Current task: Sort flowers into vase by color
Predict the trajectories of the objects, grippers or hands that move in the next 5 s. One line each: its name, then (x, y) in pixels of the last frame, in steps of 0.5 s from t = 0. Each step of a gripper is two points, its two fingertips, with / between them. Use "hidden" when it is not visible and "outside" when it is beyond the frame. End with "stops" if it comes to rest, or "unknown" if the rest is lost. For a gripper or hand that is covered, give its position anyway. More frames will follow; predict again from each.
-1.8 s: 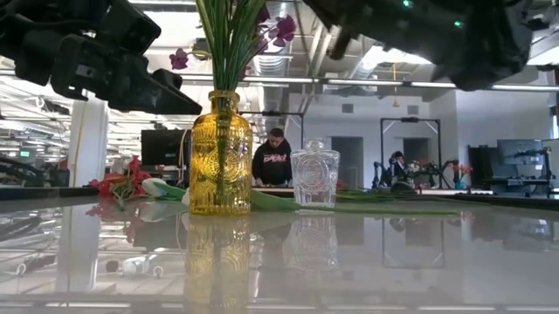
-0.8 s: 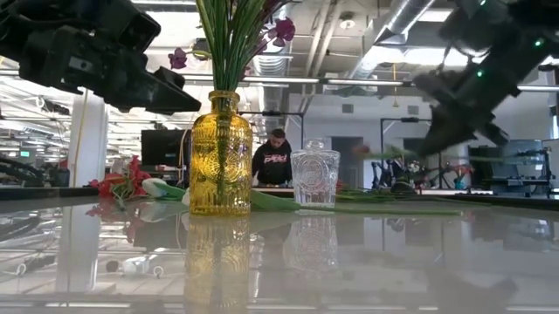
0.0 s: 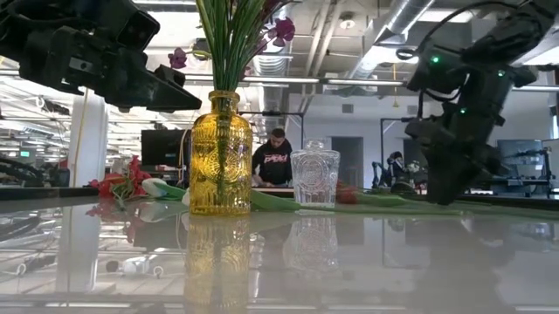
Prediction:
yellow glass vase: (221, 157) (221, 157) (221, 157) (221, 157) (221, 157) (221, 157) (221, 157) (215, 157) stops
purple flower bunch: (231, 54) (231, 54) (231, 54) (231, 54) (231, 54) (230, 54) (229, 54) (223, 55) (216, 56) stops
dark pink tulip: (400, 201) (398, 201) (375, 164) hidden hidden hidden (258, 15) (246, 19) (235, 25) (226, 31) (227, 38)
robot's left gripper: (198, 104)/(189, 102) (198, 104)/(188, 102) (198, 105)/(188, 103) (197, 107)/(187, 105) (199, 103)/(189, 101) (199, 102)/(189, 100) (200, 100)/(190, 98) (201, 90)/(190, 87) stops
robot's right gripper: (428, 202)/(440, 206) (430, 214)/(439, 214) (423, 202)/(423, 202) outside outside outside outside outside outside (231, 32)/(231, 32) (222, 54)/(222, 55)

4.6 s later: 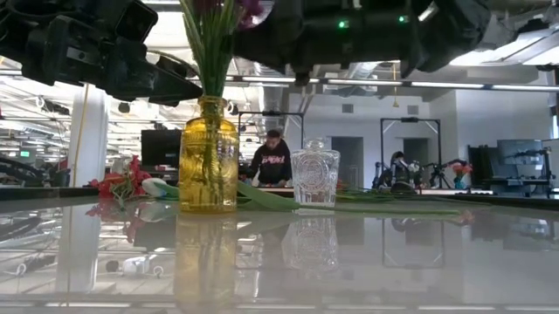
dark pink tulip: (227, 33) (227, 39) (231, 45) (231, 48) stops
red flower sprig: (376, 195) (376, 195) (376, 195) (376, 195) (376, 195) (376, 195) (376, 195) (345, 123) (362, 36) (348, 28) (329, 36)
robot's left gripper: (200, 92)/(190, 89) (200, 93)/(190, 90) (200, 93)/(189, 91) (200, 94)/(189, 91) (200, 94)/(189, 91) (199, 95)/(189, 92) (189, 119)/(178, 117) (154, 103)/(148, 98) (147, 99)/(143, 95) (150, 91)/(147, 86) (151, 91)/(147, 88)
robot's right gripper: (226, 44)/(226, 44) (221, 56)/(223, 58) (235, 61)/(239, 68) (340, 105)/(334, 115) (407, 158)/(404, 157) (421, 181)/(420, 179) (423, 209)/(420, 204) (393, 153)/(393, 153) (358, 34)/(358, 34) (333, 32)/(333, 33) (320, 55)/(320, 56)

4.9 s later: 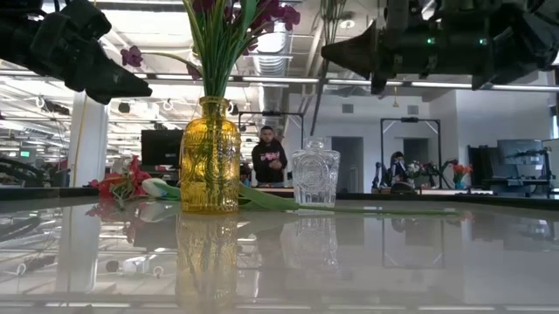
red flower sprig: (328, 37) (330, 33) (328, 49) (342, 62) (348, 65) (351, 66) stops
red flower sprig: (125, 186) (125, 186) (125, 186) (125, 186) (125, 186) (125, 186) (126, 187) (128, 188) (130, 189) (136, 191) (129, 191)
white tulip: (185, 193) (185, 193) (185, 193) (185, 193) (185, 193) (185, 193) (186, 193) (187, 193) (187, 193) (193, 193) (207, 194)
robot's left gripper: (150, 91)/(147, 87) (150, 91)/(147, 88) (150, 92)/(147, 88) (150, 93)/(146, 89) (150, 93)/(146, 89) (127, 141)/(131, 133) (97, 193)/(109, 187) (124, 203)/(135, 197) (137, 187)/(148, 180) (147, 202)/(159, 196) (148, 206)/(149, 206)
robot's right gripper: (321, 53)/(321, 53) (323, 47)/(323, 48) (320, 73)/(321, 76) (322, 85)/(324, 97) (369, 118)/(366, 124) (413, 122)/(408, 130) (423, 111)/(408, 119) (429, 111)/(411, 118) stops

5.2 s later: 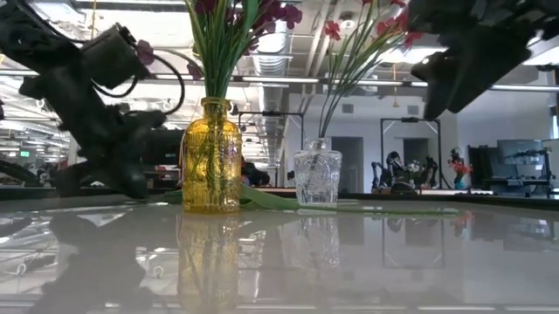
red flower sprig: (122, 190) hidden hidden hidden hidden hidden hidden hidden hidden hidden (318, 17)
white tulip: (214, 194) (232, 194) (250, 194) (260, 194) stops
robot's left gripper: (146, 201)/(147, 201) (169, 123)/(169, 123) (157, 47)/(157, 47) outside outside outside outside outside outside (221, 35)/(223, 30) (194, 76)/(196, 70)
robot's right gripper: (450, 111)/(427, 119) (463, 99)/(433, 110) (464, 86)/(433, 101) outside outside outside outside outside outside outside outside

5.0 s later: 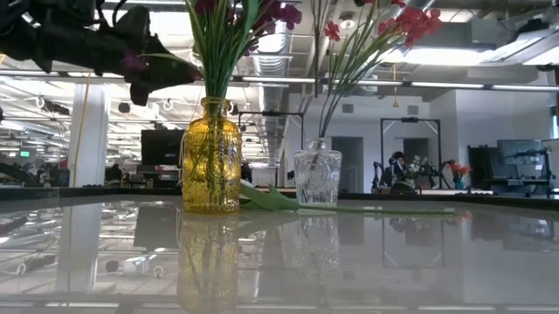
red flower sprig: (318, 17) (314, 28) (311, 38) (317, 48) (324, 62) (326, 73) stops
robot's left gripper: (194, 76)/(196, 70) (194, 80)/(195, 75) (194, 79)/(195, 74) (194, 79)/(195, 74) (194, 77)/(195, 71) (194, 76)/(195, 70) (191, 82)/(190, 76) (184, 96)/(182, 90) (176, 93)/(173, 86) stops
robot's right gripper: outside (295, 17)/(295, 18) (296, 41)/(297, 42) (304, 57)/(306, 61) (341, 36)/(343, 50) outside outside outside (400, 125)/(392, 124) (325, 196)/(328, 190) (332, 215)/(334, 210)

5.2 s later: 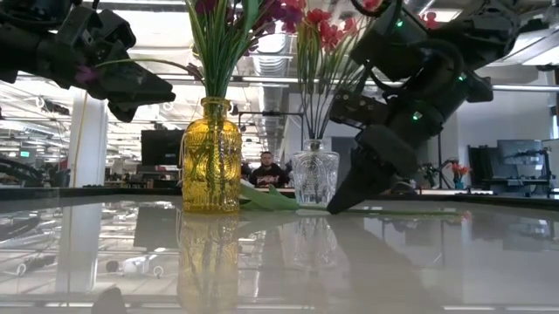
white tulip: (297, 204) (352, 204) (379, 209) (383, 210) (382, 210) (381, 195) (380, 116) (370, 47) (328, 22) (306, 26) (306, 33)
robot's right gripper: (337, 219)/(337, 216) (390, 219)/(390, 219) (449, 160)/(449, 164) (471, 174)/(469, 191) (445, 219)/(442, 225) (455, 265)/(452, 258) (418, 144)/(418, 144) (374, 50)/(374, 50) outside (290, 10)/(290, 10) (294, 17)/(294, 17)

